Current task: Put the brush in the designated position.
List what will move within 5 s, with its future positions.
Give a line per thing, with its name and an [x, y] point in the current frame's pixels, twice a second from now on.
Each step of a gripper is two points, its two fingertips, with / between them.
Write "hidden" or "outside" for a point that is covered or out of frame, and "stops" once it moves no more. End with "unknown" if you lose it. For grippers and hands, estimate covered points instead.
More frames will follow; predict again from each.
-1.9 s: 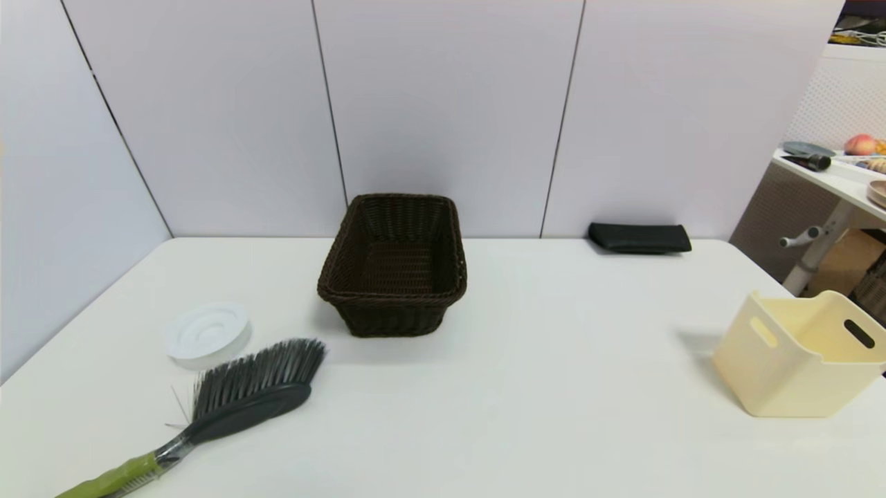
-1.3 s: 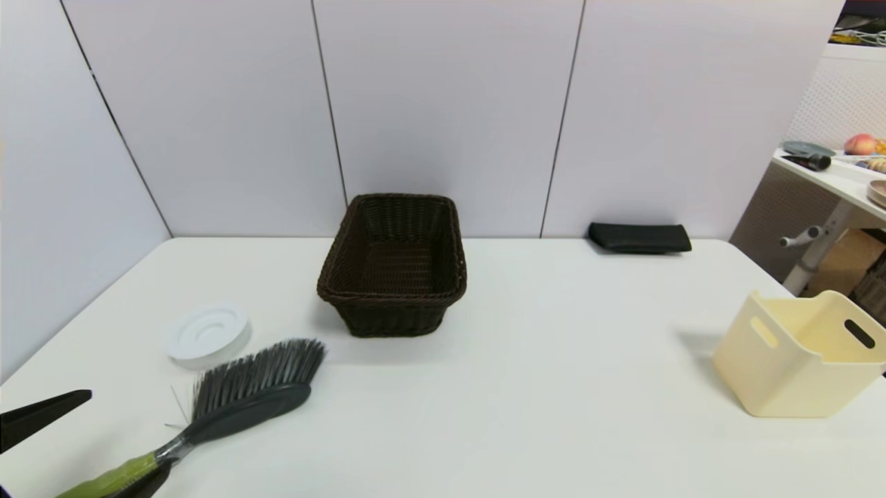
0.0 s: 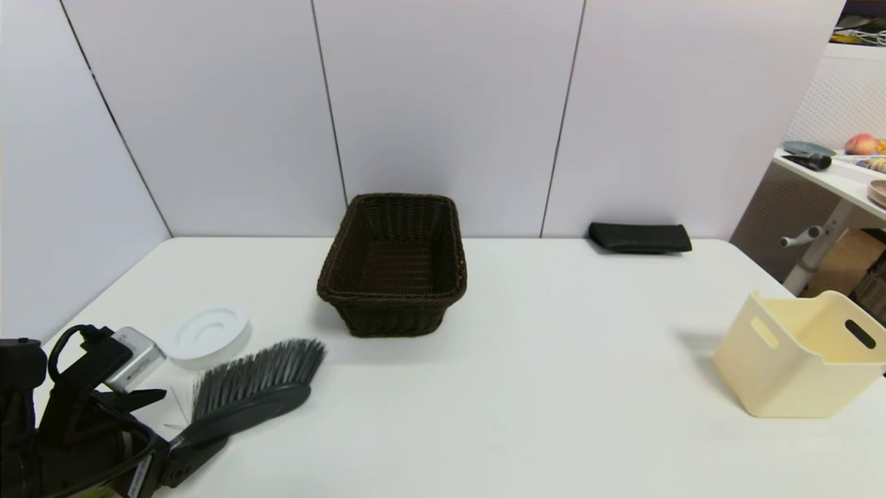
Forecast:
gray brush with green handle: [217, 411] [217, 411] [220, 408] [225, 402] [231, 396] [288, 397] [354, 337] [423, 268] [491, 203] [525, 187] [521, 225]
black robot gripper: [166, 393]/[228, 437] [172, 402]/[228, 441] [181, 408]/[226, 440] [194, 412]/[222, 434] [208, 415]/[219, 427] [260, 405]/[265, 422] [324, 341]/[328, 358] [400, 271]/[404, 285] [479, 205]/[487, 215] [520, 188]/[531, 196] [514, 228]/[529, 234]

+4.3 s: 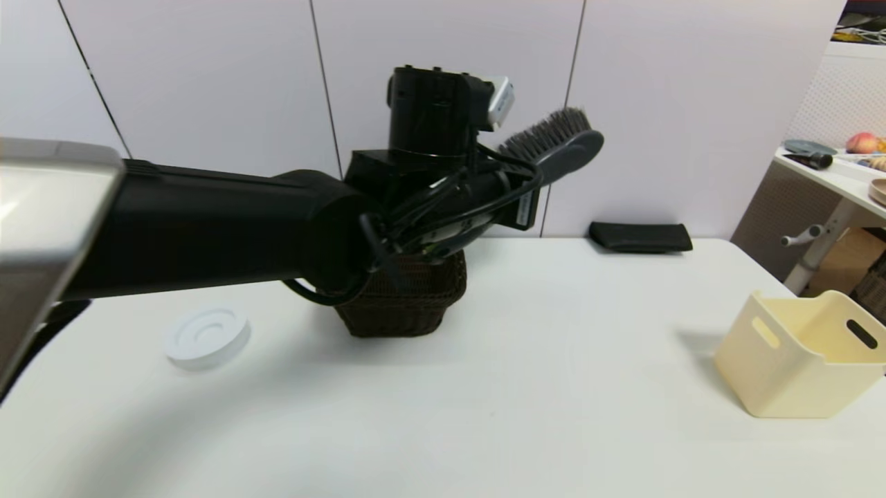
gray brush with green handle: [527, 169] [523, 207] [519, 245] [515, 281] stops
black robot gripper: [522, 170]/[532, 178] [517, 209]/[530, 216] [512, 248]/[528, 254] [506, 284]/[527, 288] [498, 265]/[548, 273] [415, 229]/[479, 250] [304, 187]/[377, 224] [188, 162]/[269, 214] [0, 380]/[80, 425] outside outside

